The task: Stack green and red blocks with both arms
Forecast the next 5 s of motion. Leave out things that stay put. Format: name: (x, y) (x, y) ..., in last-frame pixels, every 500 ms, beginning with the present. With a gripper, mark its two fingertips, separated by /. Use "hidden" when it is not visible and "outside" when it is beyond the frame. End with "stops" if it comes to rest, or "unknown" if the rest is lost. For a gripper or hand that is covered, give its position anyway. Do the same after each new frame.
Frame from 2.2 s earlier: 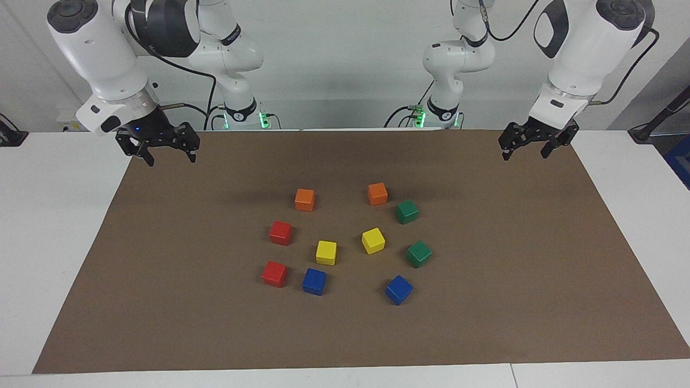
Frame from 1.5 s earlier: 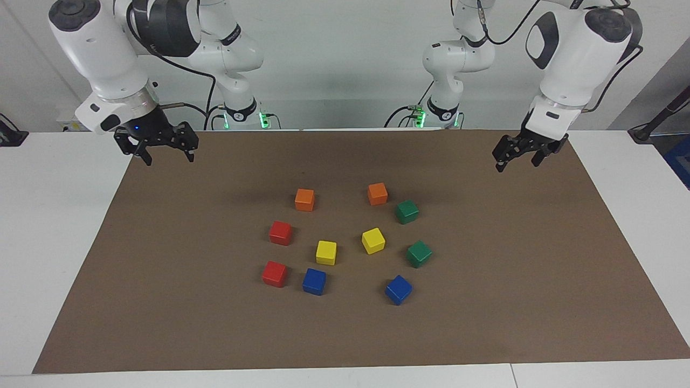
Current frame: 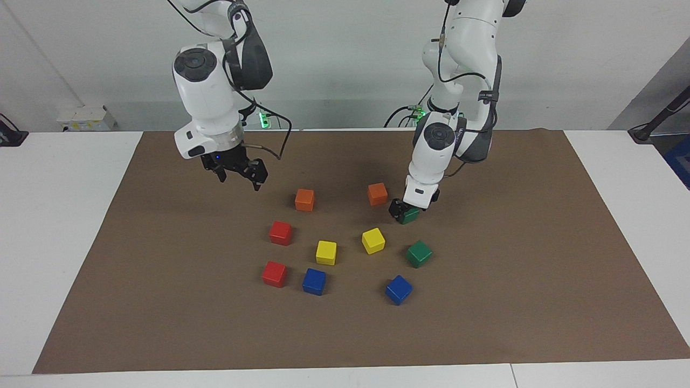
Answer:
green block: (408, 212) (420, 214) (482, 218) (513, 230) stops
green block: (418, 253) (418, 253) (418, 253) (418, 253) (418, 253) (418, 253) (418, 253) (418, 254) (418, 255) (465, 243) (513, 226)
red block: (280, 233) (280, 233) (280, 233) (280, 233) (278, 233) (241, 233) (203, 238) (187, 244) stops
robot's left gripper: (398, 220)/(422, 210) (402, 221)/(415, 214) (485, 225)/(501, 223) (505, 236)/(522, 235) (505, 238)/(522, 237) (504, 239)/(532, 233) (430, 264)/(451, 246) (419, 270)/(440, 253) (408, 266)/(427, 250) (436, 256)/(450, 247) (515, 224)/(532, 221)
robot's right gripper: (224, 179)/(256, 187) (240, 196)/(269, 206) (259, 213)/(285, 223) (267, 218)/(292, 228) (271, 226)/(291, 234) (256, 228)/(272, 233) (189, 232)/(207, 233) (182, 241)/(200, 241) (172, 241)/(202, 242) (185, 231)/(219, 234) (241, 237)/(272, 246)

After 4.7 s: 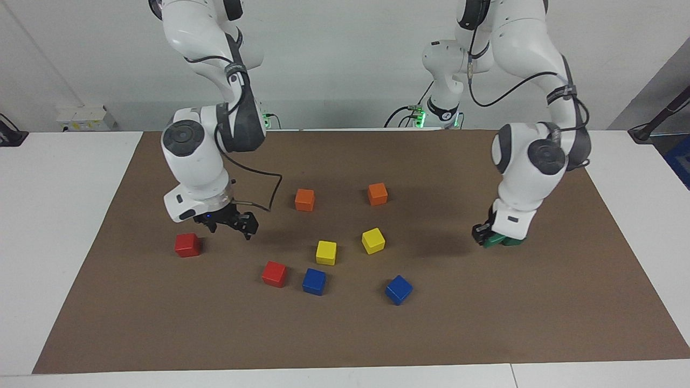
green block: (493, 236) (529, 218) (525, 221) (523, 223) stops
red block: (275, 274) (275, 274) (275, 274) (275, 274) (272, 275) (256, 273) (208, 250) (178, 234) stops
robot's left gripper: (483, 241)/(499, 235) (516, 222)/(534, 220) (514, 225)/(530, 223) (512, 228)/(528, 226) (510, 229)/(526, 227) (506, 225)/(535, 222) (515, 198)/(547, 195) (519, 167)/(552, 165) (504, 163)/(538, 162) stops
robot's right gripper: (217, 230)/(249, 237) (253, 249)/(283, 258) (259, 260)/(289, 269) (260, 270)/(290, 279) (264, 277)/(283, 283) (260, 278)/(278, 283) (196, 251)/(216, 252) (165, 238)/(184, 238) (168, 241)/(187, 240) (169, 242)/(188, 241) (162, 235)/(196, 234)

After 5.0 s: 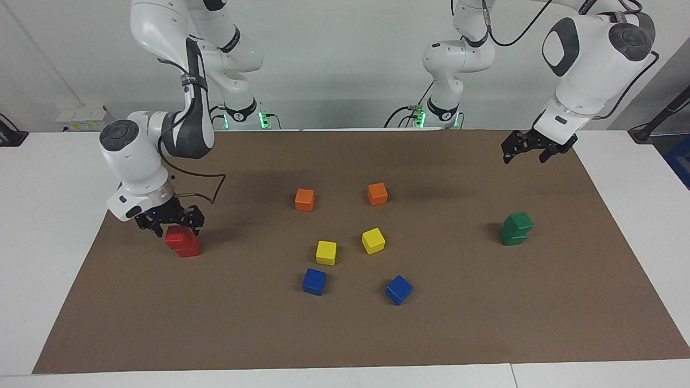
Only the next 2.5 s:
robot's right gripper: (162, 234)/(196, 233) (153, 188)/(193, 185) (153, 150)/(192, 147) stops

